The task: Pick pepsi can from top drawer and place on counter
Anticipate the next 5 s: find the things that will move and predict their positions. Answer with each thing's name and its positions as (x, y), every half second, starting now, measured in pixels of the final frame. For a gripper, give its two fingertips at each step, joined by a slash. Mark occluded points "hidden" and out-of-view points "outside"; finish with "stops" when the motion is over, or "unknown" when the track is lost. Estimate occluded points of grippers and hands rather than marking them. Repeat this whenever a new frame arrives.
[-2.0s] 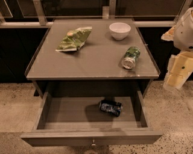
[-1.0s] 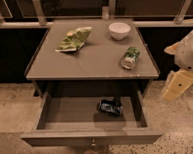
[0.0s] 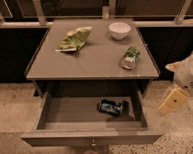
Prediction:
robot gripper with yellow fingers: (158, 113)/(166, 67) (150, 120)/(163, 76) (147, 120)/(161, 78) (141, 123)/(156, 84) (134, 126)/(148, 88) (128, 125)/(143, 89) (122, 119)/(139, 86) (120, 120)/(137, 87) (115, 120)/(132, 88) (110, 121)/(126, 89) (106, 121)/(123, 90)

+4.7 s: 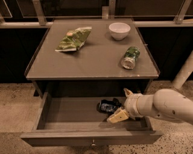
blue pepsi can: (111, 108) (111, 108) (111, 108) (111, 108) (109, 107) (107, 106) (103, 107) stops
robot gripper with yellow fingers: (108, 121)/(125, 89) (106, 122)/(122, 91) (103, 123)/(119, 93) (102, 124)/(117, 95) (102, 126)/(117, 98) (103, 126)/(117, 102) (104, 120)/(111, 108) (103, 123)/(113, 105) (102, 128)/(119, 100) (100, 126)/(116, 98) (97, 125)/(113, 96)

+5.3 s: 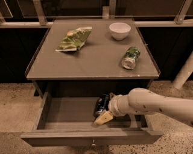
blue pepsi can: (103, 106) (103, 106) (101, 107) (102, 106) (105, 103) (111, 97) (114, 95) (106, 92) (97, 90) (93, 79) (89, 68)
robot gripper with yellow fingers: (94, 123)/(111, 94) (93, 121)/(109, 94) (94, 117)/(106, 96) (95, 116)/(108, 95) (98, 113)/(111, 91) (103, 108)/(118, 85) (105, 106)/(120, 83) (98, 105)/(111, 79) (90, 105)/(101, 74) (87, 93)/(96, 64) (83, 82)/(91, 54)

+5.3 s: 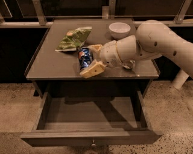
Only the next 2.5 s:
blue pepsi can: (86, 60) (90, 57) (91, 55) (90, 56) (90, 58) (85, 64)
robot gripper with yellow fingers: (81, 74)/(88, 47) (83, 69)/(93, 44) (84, 67)/(94, 43) (84, 68)/(93, 44) (84, 69)/(92, 45) (85, 74)/(95, 43)

